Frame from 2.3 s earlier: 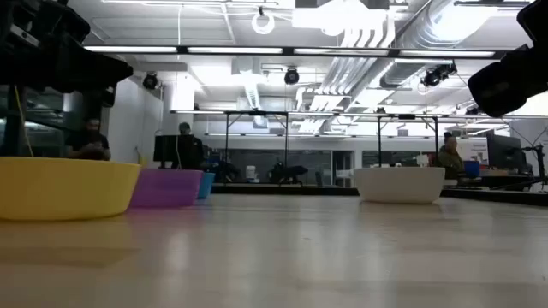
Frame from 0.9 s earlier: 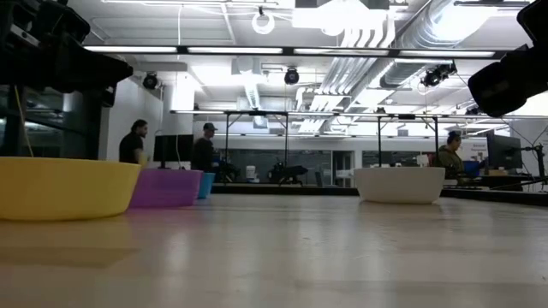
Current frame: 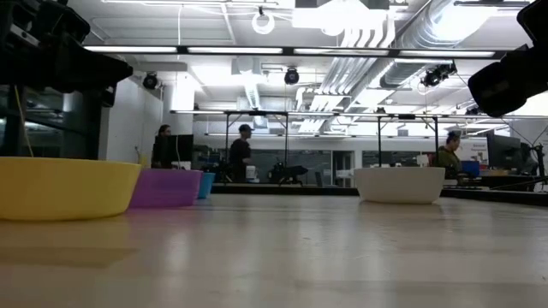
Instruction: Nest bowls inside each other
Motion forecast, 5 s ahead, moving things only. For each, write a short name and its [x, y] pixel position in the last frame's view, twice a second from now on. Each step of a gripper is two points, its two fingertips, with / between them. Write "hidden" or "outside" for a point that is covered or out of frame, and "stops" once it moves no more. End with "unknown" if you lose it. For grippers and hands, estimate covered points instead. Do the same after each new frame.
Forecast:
robot's left gripper: [131, 78]/[126, 75] [135, 70]/[132, 67] [145, 77]/[143, 77] [181, 113]/[180, 113] [172, 142]/[174, 141] [158, 154]/[161, 153] [167, 158]/[170, 158] [166, 164]/[168, 165] [159, 170]/[162, 171] [161, 177]/[163, 177] [165, 177]/[167, 177]

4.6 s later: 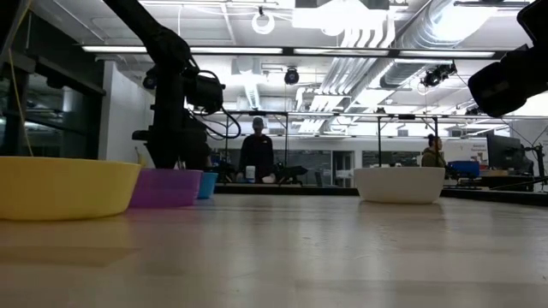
blue bowl: [190, 186] [191, 186] [188, 186] [193, 186] [226, 151] [240, 134] [268, 115] [286, 102] [312, 107] [315, 111] [319, 109]
robot's left gripper: [162, 177]/[165, 177] [165, 177]/[167, 177] [167, 177]/[167, 177] [175, 175]/[175, 175] [213, 140]/[213, 140] [226, 130]/[226, 130] [248, 118]/[248, 118] [258, 115]/[258, 115] [299, 115]/[299, 115] [298, 119]/[298, 119] [305, 116]/[305, 116]
robot's right gripper: outside/[514, 56] outside/[514, 56] outside/[514, 56] outside/[514, 56] outside/[514, 56] outside/[514, 56] outside/[514, 56] [496, 13]/[473, 31] [438, 34]/[424, 45] [398, 41]/[384, 49] [369, 66]/[356, 68]

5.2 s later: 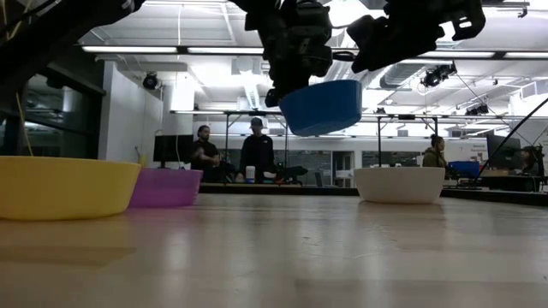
blue bowl: [321, 108] [327, 93] [328, 94] [327, 100] [325, 96] [326, 92] [327, 88] [339, 93] [354, 102] [370, 105] [395, 121]
robot's left gripper: [305, 116]/[305, 116] [311, 107]/[311, 107] [313, 105]/[313, 105] [309, 106]/[309, 106] [307, 106]/[307, 106] [310, 105]/[310, 105] [312, 104]/[312, 104] [317, 105]/[319, 100] [313, 88]/[314, 83] [292, 101]/[293, 98] [289, 103]/[290, 100]
robot's right gripper: [368, 67]/[355, 69] [369, 71]/[356, 72] [372, 70]/[358, 73] [372, 81]/[358, 84] [373, 83]/[357, 87] [377, 78]/[361, 82] [371, 80]/[367, 81] [374, 80]/[374, 80] [387, 85]/[386, 85] [392, 92]/[391, 92] [410, 110]/[410, 110]

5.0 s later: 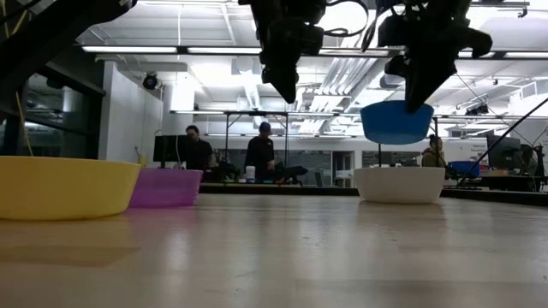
blue bowl: [396, 122] [394, 145] [397, 160] [398, 182] hidden hidden hidden hidden hidden hidden hidden
robot's left gripper: [289, 103]/[290, 100] [289, 103]/[290, 100] [290, 102]/[290, 99] [290, 102]/[291, 98] [290, 101]/[291, 98] [284, 102]/[285, 99] [267, 90]/[267, 85] [244, 77]/[242, 72] [181, 120]/[178, 117] [151, 144]/[155, 143] [134, 171]/[138, 171]
robot's right gripper: [409, 111]/[409, 111] [401, 135]/[401, 135] [405, 154]/[405, 154] [404, 179]/[404, 179] [405, 177]/[403, 177] [399, 143]/[396, 144] [408, 93]/[401, 100] [428, 68]/[418, 79] [409, 41]/[399, 54] [401, 45]/[391, 58] [405, 51]/[393, 64]

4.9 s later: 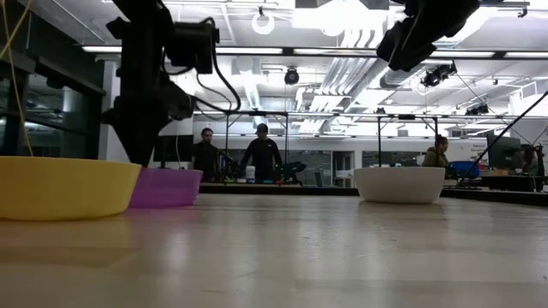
translucent purple bowl: [161, 188] [159, 187] [159, 187] [159, 187] [152, 187] [150, 187] [150, 187] [152, 187] [154, 187] [156, 187] [171, 176]
robot's left gripper: [137, 167]/[141, 167] [151, 160]/[155, 160] [135, 160]/[139, 161] [131, 163]/[135, 164] [126, 175]/[130, 176] [137, 157]/[140, 159] [119, 164]/[122, 166] [114, 174]/[117, 176] [120, 174]/[122, 176] [132, 176]/[135, 177] [136, 177]/[136, 177]
robot's right gripper: [405, 51]/[393, 64] [404, 51]/[392, 64] [404, 51]/[393, 64] [413, 45]/[400, 59] [412, 43]/[399, 57] stops

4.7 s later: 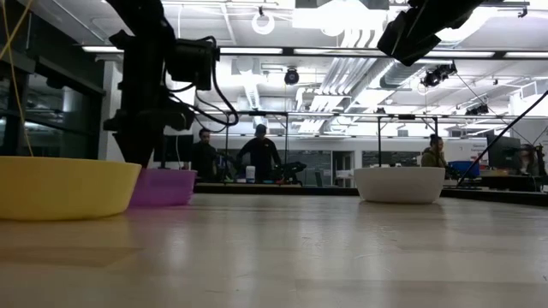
translucent purple bowl: [157, 187] [181, 168] [206, 148] [230, 128] [242, 115] [253, 101] [262, 95] [271, 91] [279, 81] [282, 80] [289, 78]
robot's left gripper: [136, 177]/[137, 177] [135, 177]/[135, 177] [180, 144]/[180, 144] [208, 129]/[208, 129] [240, 110]/[240, 110] [239, 103]/[239, 103] [244, 108]/[244, 108] [252, 107]/[252, 107] [258, 95]/[258, 95] [259, 95]/[260, 95] [267, 93]/[268, 90]
robot's right gripper: [410, 40]/[397, 54] [411, 39]/[398, 54] [409, 39]/[394, 53] [377, 56]/[359, 67] [334, 67]/[320, 71] [329, 58]/[315, 62] [331, 56]/[317, 58] [331, 60]/[316, 63] [328, 63]/[315, 66] [322, 64]/[322, 64] [332, 63]/[331, 63]

